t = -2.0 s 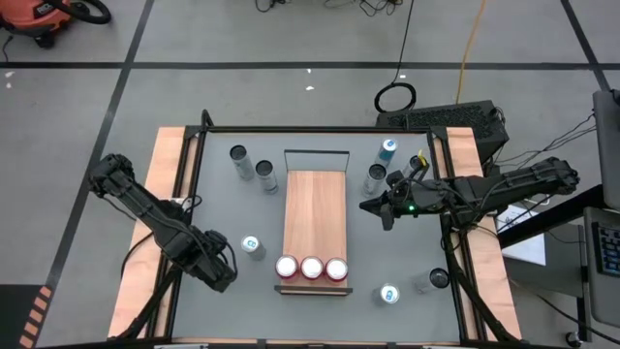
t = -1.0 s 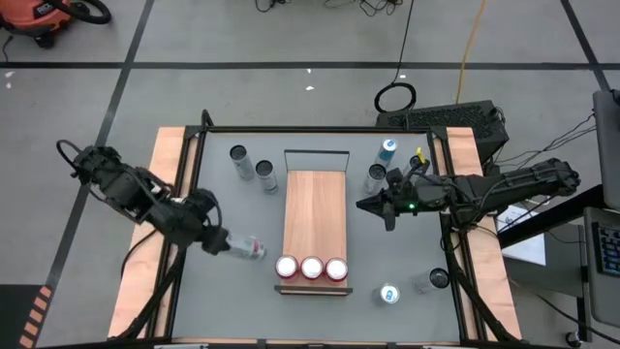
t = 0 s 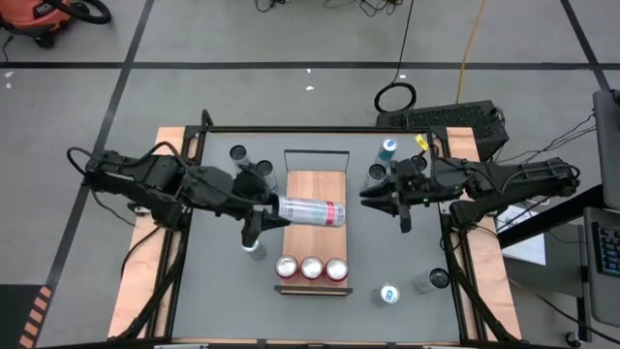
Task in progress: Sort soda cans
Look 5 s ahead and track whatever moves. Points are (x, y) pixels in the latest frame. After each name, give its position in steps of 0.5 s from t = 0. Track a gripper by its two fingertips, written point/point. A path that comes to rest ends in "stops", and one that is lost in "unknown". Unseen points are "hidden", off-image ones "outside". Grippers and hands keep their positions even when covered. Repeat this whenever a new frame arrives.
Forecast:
slim silver can with black top: (309, 211) (315, 200) (316, 176) (316, 174) (316, 174) (317, 174) (314, 196) (348, 170) (349, 171) (347, 166) (349, 155)
robot's left gripper: (287, 203)/(290, 219) (293, 189)/(299, 206) (293, 177)/(304, 180) (293, 179)/(305, 179) (293, 179)/(304, 178) (295, 172)/(309, 177) (294, 138)/(305, 150) (295, 128)/(304, 147) (297, 127)/(306, 147) (311, 144)/(322, 165) (323, 159)/(333, 183)
robot's right gripper: (361, 201)/(360, 196) (351, 197)/(351, 180) (329, 190)/(334, 163) (313, 192)/(316, 165) (311, 190)/(312, 173) (311, 193)/(313, 176) (313, 211)/(314, 195) (346, 193)/(342, 177) (345, 189)/(339, 176) (339, 177)/(332, 164) (341, 164)/(334, 150)

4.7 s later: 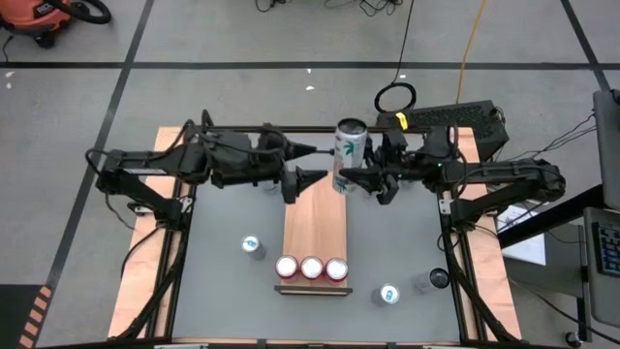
slim silver can with black top: (349, 156) (349, 154) (350, 151) (351, 149) (351, 149) (351, 147) (350, 145) (348, 141) (350, 145) (355, 153) (355, 156)
robot's left gripper: (316, 150)/(328, 172) (331, 162)/(341, 187) (343, 159)/(354, 183) (348, 164)/(356, 184) (350, 165)/(357, 180) (350, 164)/(356, 180) (350, 165)/(356, 180) (346, 154)/(354, 171) (351, 161)/(359, 177) stops
robot's right gripper: (340, 169)/(333, 155) (340, 162)/(335, 147) (341, 162)/(335, 147) (341, 162)/(335, 147) (340, 162)/(335, 147) (340, 162)/(334, 147) (345, 161)/(337, 146) (360, 148)/(353, 128) (369, 140)/(370, 118) (355, 157)/(353, 132) (352, 152)/(350, 135)

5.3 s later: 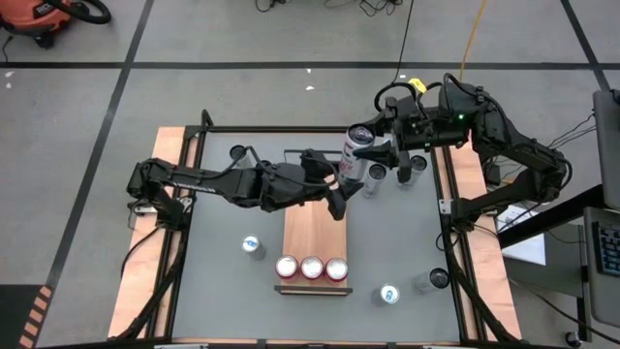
slim silver can with black top: (355, 156) (378, 152) (383, 171) (360, 199) (333, 212) (299, 222) (295, 224) (296, 227) (293, 231) stops
robot's left gripper: (349, 163)/(363, 182) (347, 171)/(361, 191) (318, 170)/(332, 188) (278, 179)/(293, 198) (263, 188)/(275, 209) (257, 193)/(269, 213) (241, 179)/(256, 197) stops
robot's right gripper: (353, 153)/(351, 136) (377, 147)/(376, 130) (384, 167)/(382, 151) (356, 198)/(352, 183) (333, 209)/(332, 194) (295, 219)/(293, 204) (289, 225)/(289, 209) (289, 231)/(290, 215) (286, 233)/(288, 217) stops

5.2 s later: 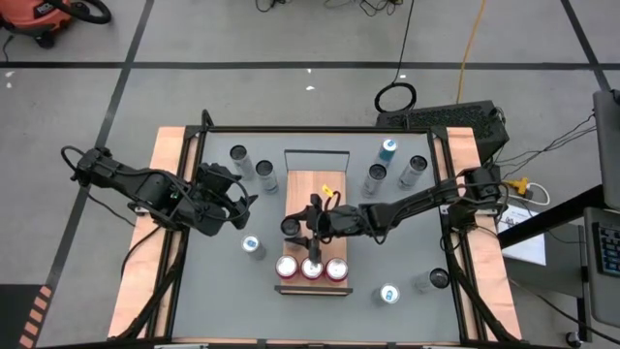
robot's left gripper: (242, 178)/(258, 195) (243, 178)/(259, 195) (243, 179)/(259, 196) (243, 179)/(259, 196) (243, 179)/(259, 196) (243, 180)/(259, 196) (236, 167)/(255, 175) (218, 150)/(239, 152) (224, 150)/(249, 154) stops
robot's right gripper: (285, 237)/(286, 221) (284, 237)/(285, 221) (284, 238)/(286, 221) (286, 242)/(289, 221) (287, 241)/(289, 221) (298, 237)/(300, 217) (321, 225)/(324, 206) (331, 195)/(337, 179) (335, 178)/(338, 164) (338, 176)/(341, 162) (338, 173)/(341, 160)

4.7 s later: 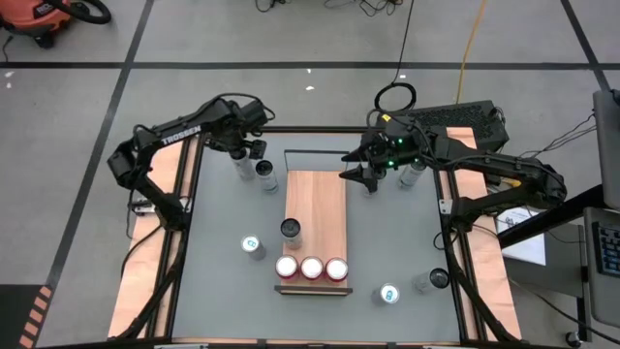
slim silver can with black top: (242, 163) (242, 163) (242, 163) (242, 163) (242, 163) (240, 149) (255, 154) (277, 164) (293, 173) (297, 175) (297, 179)
robot's left gripper: (227, 152)/(251, 157) (227, 152)/(247, 157) (228, 153)/(248, 158) (228, 157)/(247, 162) (231, 156)/(245, 160) (227, 144)/(243, 146) (231, 146)/(246, 146) (259, 158)/(272, 159) (273, 175)/(286, 176) (276, 177)/(290, 179) (277, 171)/(295, 175)
robot's right gripper: (338, 174)/(341, 160) (338, 173)/(341, 160) (337, 172)/(341, 160) (337, 172)/(341, 159) (337, 172)/(340, 159) (331, 175)/(333, 161) (308, 171)/(311, 151) (291, 182)/(297, 154) (288, 191)/(293, 164) (289, 193)/(292, 174) (289, 194)/(292, 178)

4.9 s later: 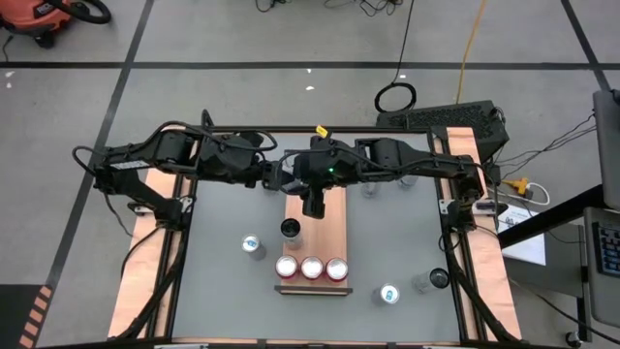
slim silver can with black top: (297, 175) (295, 193) (311, 198) (323, 203) (326, 201) (332, 196) (335, 190) stops
robot's left gripper: (277, 172)/(295, 175) (272, 159)/(289, 164) (270, 157)/(284, 167) (274, 170)/(285, 186) (281, 177)/(294, 196) (293, 184)/(307, 206) (321, 191)/(337, 216) (333, 188)/(350, 211) (336, 189)/(347, 205) (333, 192)/(344, 208) (331, 194)/(341, 211)
robot's right gripper: (289, 194)/(292, 177) (291, 204)/(292, 188) (304, 209)/(302, 194) (323, 214)/(318, 199) (327, 215)/(321, 201) (336, 204)/(329, 192) (337, 196)/(329, 183) (338, 194)/(329, 180) (337, 195)/(329, 180) (343, 194)/(333, 174) (343, 186)/(334, 162)

